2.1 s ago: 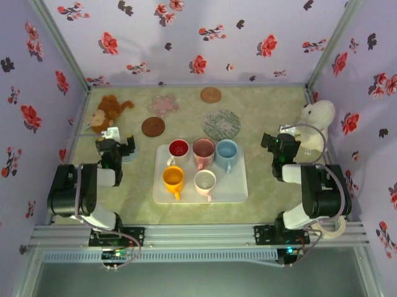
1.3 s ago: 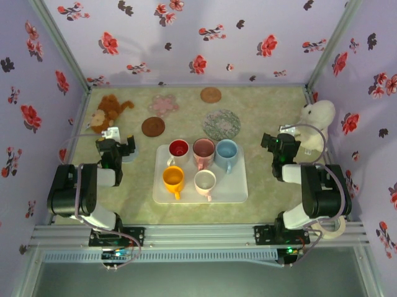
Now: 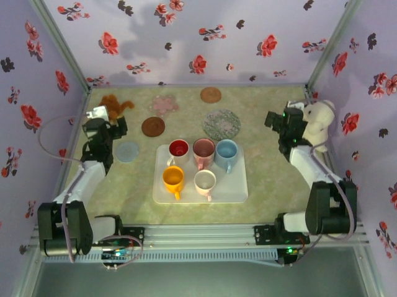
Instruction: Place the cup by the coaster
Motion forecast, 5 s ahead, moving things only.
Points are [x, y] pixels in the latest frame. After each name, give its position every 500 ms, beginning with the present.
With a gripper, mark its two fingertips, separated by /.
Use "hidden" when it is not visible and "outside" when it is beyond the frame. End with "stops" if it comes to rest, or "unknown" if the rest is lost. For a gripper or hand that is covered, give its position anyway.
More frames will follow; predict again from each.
green floral round coaster: [221, 124] [221, 124] [221, 124] [221, 124] [221, 125] [221, 125] [224, 126] [241, 128] [246, 130] [249, 127] [250, 127]
robot's left gripper: [95, 123]/[119, 118] [98, 126]/[121, 121] [102, 134]/[124, 127] stops
robot's right gripper: [274, 115]/[296, 121] [242, 107]/[261, 109] [228, 122]/[246, 124] [225, 125]/[240, 127] [225, 126]/[238, 127] [227, 126]/[233, 126] [232, 126]/[233, 126] [251, 129]/[252, 129] [256, 129]/[257, 129] [259, 126]/[260, 126] [257, 126]/[264, 127]

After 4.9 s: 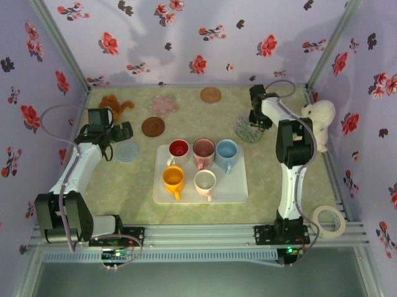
dark brown wooden coaster: [153, 127] [153, 127] [153, 127] [153, 127] [153, 127] [153, 127] [153, 127] [158, 127] [173, 127] stops
robot's left gripper: [104, 135]/[126, 129] [104, 134]/[126, 128] [104, 133]/[126, 127] [105, 123]/[127, 117] [126, 123]/[142, 120] [139, 124]/[141, 123] [143, 124]/[143, 124] [152, 121]/[153, 121] [173, 120]/[174, 120] [166, 114]/[166, 114] [154, 122]/[154, 122]
robot's right gripper: [257, 126]/[263, 127] [256, 127]/[267, 129] [255, 127]/[271, 130] [248, 123]/[269, 128] [244, 126]/[265, 131] stops

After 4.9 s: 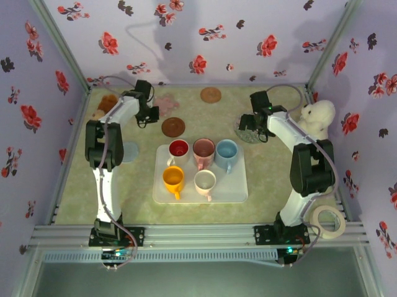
dark brown wooden coaster: [173, 127] [173, 127] [191, 124] [199, 123] [199, 123] [199, 123] [204, 123] [221, 126] [225, 126] stops
robot's left gripper: [154, 121]/[154, 121] [158, 129]/[159, 129] [177, 125]/[177, 125] [186, 125]/[186, 125] [170, 110]/[170, 110] [155, 128]/[156, 128] [151, 129]/[151, 129] [144, 131]/[144, 131] [135, 140]/[140, 139] [109, 141]/[130, 132] [106, 161]/[124, 147]
robot's right gripper: [246, 127]/[266, 131] [245, 125]/[266, 130] [244, 125]/[264, 130] [239, 120]/[247, 122] [220, 112]/[221, 112] [202, 120]/[202, 120] [204, 123]/[204, 123] [225, 126]/[225, 126] [222, 123]/[229, 124] [230, 108]/[248, 111] [252, 121]/[274, 125]

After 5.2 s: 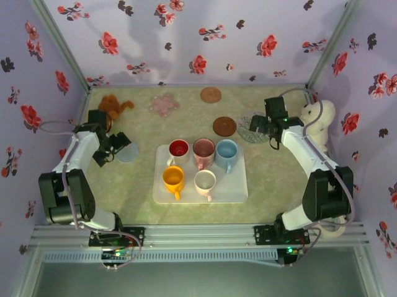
light blue round coaster: [127, 152] [127, 152] [127, 152] [130, 148] [145, 136] [149, 133] [157, 128] stops
robot's left gripper: [108, 160]/[126, 146] [115, 164]/[130, 149] [119, 163]/[132, 150] [123, 156]/[137, 148] [137, 143]/[150, 137] [141, 139]/[153, 134] [146, 131]/[159, 126] [147, 114]/[160, 109] [143, 120]/[156, 117] [143, 127]/[154, 124] [143, 129]/[155, 127]
robot's right gripper: [257, 125]/[278, 131] [258, 128]/[279, 135] [258, 129]/[279, 135] [257, 130]/[278, 137] [256, 129]/[277, 135] [256, 129]/[278, 135] [256, 128]/[277, 134] [255, 128]/[276, 135] [255, 128]/[276, 135] [253, 128]/[274, 134] [241, 107]/[250, 110]

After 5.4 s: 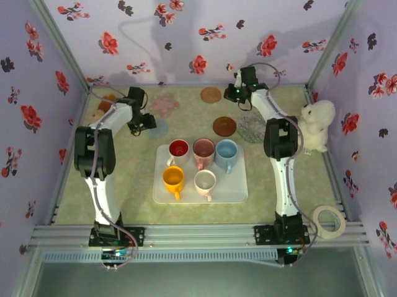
light brown wooden coaster: [211, 95] [211, 95] [212, 98] [211, 106] [205, 114] [201, 119] [201, 121] stops
robot's left gripper: [140, 130]/[152, 127] [138, 131]/[151, 128] [138, 132]/[151, 129] [138, 133]/[151, 130] [138, 133]/[151, 130] [139, 132]/[151, 129] [139, 130]/[152, 127] [141, 128]/[153, 125] [148, 124]/[160, 122] stops
robot's right gripper: [225, 96]/[225, 96] [216, 96]/[216, 96] [216, 100]/[216, 100] [216, 111]/[216, 111] [205, 118]/[206, 119] [203, 123]/[203, 123] [203, 124]/[203, 124] [202, 123]/[205, 123] [208, 111]/[210, 112] [214, 110]/[214, 110] [208, 116]/[209, 116]

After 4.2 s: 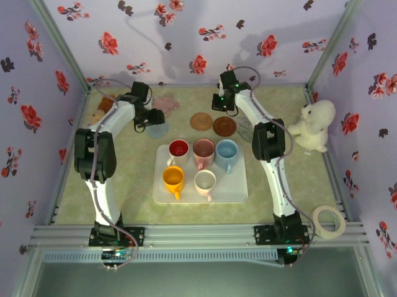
light blue round coaster: [157, 128] [157, 128] [157, 128] [157, 128] [157, 128] [157, 128] [156, 128] [152, 128] [148, 127] [148, 127] [143, 128]
robot's left gripper: [149, 124]/[161, 122] [149, 124]/[161, 122] [149, 125]/[161, 123] [151, 125]/[163, 123] [160, 119]/[167, 119] [170, 124]/[171, 124] [170, 130]/[170, 129] [162, 130]/[162, 130] [162, 127]/[163, 127] [157, 127]/[158, 127] [152, 128]/[152, 128]
robot's right gripper: [214, 109]/[214, 109] [212, 113]/[213, 113] [208, 117]/[208, 117] [208, 116]/[212, 116] [215, 108]/[235, 111] [238, 131]/[258, 136] [245, 129]/[266, 135] stops

